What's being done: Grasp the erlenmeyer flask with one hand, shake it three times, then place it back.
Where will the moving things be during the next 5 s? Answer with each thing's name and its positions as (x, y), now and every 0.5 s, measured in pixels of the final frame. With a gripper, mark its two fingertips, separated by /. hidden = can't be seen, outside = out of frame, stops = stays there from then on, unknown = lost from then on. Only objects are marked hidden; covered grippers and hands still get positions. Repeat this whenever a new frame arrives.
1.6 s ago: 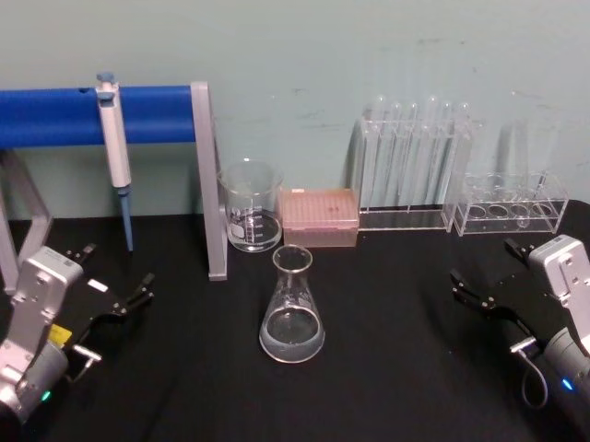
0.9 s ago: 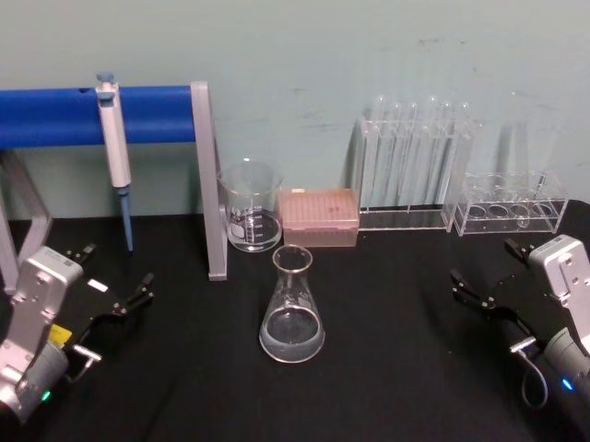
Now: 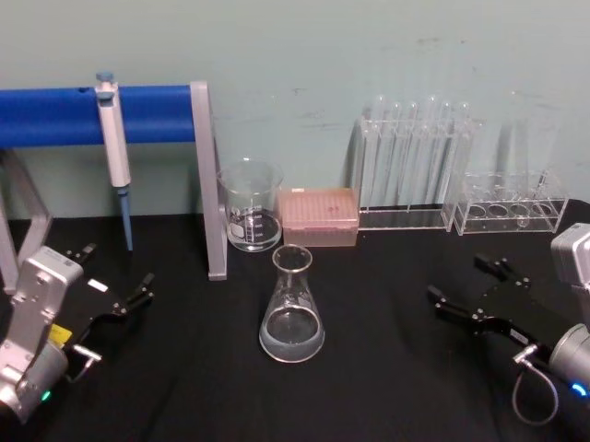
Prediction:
robot's right gripper: (431, 291)/(475, 259) (382, 295)/(420, 258) (356, 294)/(392, 254) (329, 298)/(361, 255) (309, 298)/(339, 255) (288, 299)/(319, 256) (272, 296)/(302, 254) (265, 290)/(297, 248) (266, 289)/(298, 248) (267, 288)/(297, 249) (273, 279)/(289, 257)

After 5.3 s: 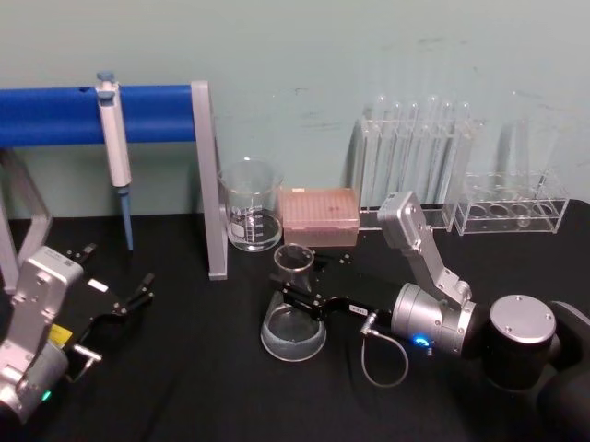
glass erlenmeyer flask: (293, 307) (298, 292) (304, 278) (310, 265) (321, 261) (332, 256) (316, 271) (293, 291) (301, 281) (317, 265) (367, 242)
robot's right gripper: (274, 277)/(289, 259) (274, 277)/(289, 259) (279, 261)/(295, 243) (298, 225)/(318, 210) (317, 216)/(338, 201) (321, 218)/(343, 204) (307, 228)/(328, 212) (275, 257)/(293, 236) (264, 269)/(281, 246) (297, 234)/(318, 216) (358, 202)/(382, 189)

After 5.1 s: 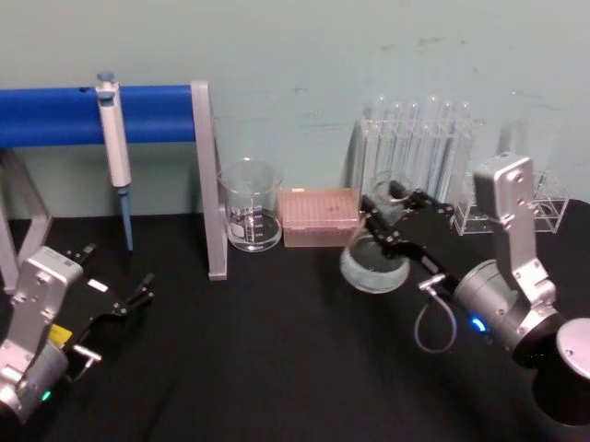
glass erlenmeyer flask: (379, 237) (415, 228) (372, 247) (330, 265) (313, 271) (335, 256) (357, 242) (406, 231) (418, 228) (386, 238) (346, 252)
robot's right gripper: (372, 198)/(396, 186) (407, 190)/(433, 181) (384, 198)/(409, 187) (318, 225)/(340, 209) (277, 250)/(296, 229) (282, 242)/(302, 222) (337, 207)/(360, 193) (408, 189)/(434, 180) (417, 187)/(443, 179) (366, 200)/(390, 188) (323, 218)/(345, 203)

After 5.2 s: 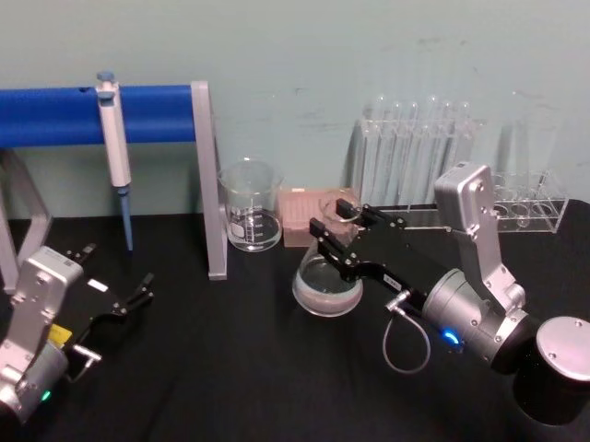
glass erlenmeyer flask: (330, 258) (326, 261) (323, 263) (320, 265) (316, 269) (310, 277) (304, 288) (301, 294) (297, 300) stops
robot's right gripper: (316, 222)/(338, 206) (310, 225)/(331, 209) (307, 228)/(328, 212) (305, 231)/(324, 215) (299, 236)/(317, 219) (293, 244)/(310, 227) (285, 256)/(302, 238) (282, 262)/(298, 245) (278, 270)/(294, 253) stops

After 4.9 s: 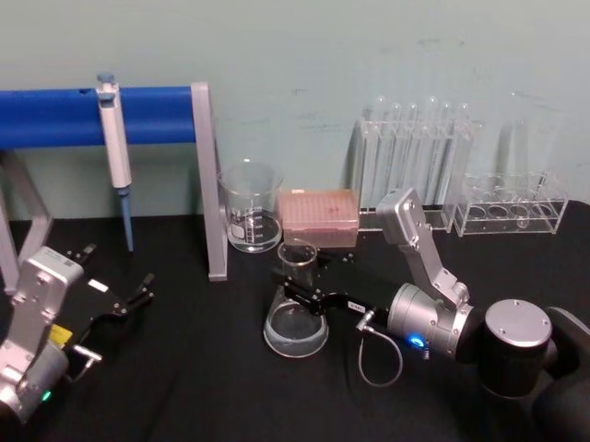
robot's right gripper: (278, 272)/(294, 256) (278, 273)/(294, 256) (274, 281)/(299, 254) (270, 285)/(304, 248) (270, 284)/(305, 248) (284, 292)/(318, 255) (327, 296)/(360, 258) (356, 266)/(395, 235) (366, 245)/(409, 219) (369, 243)/(415, 223) (370, 250)/(417, 233)

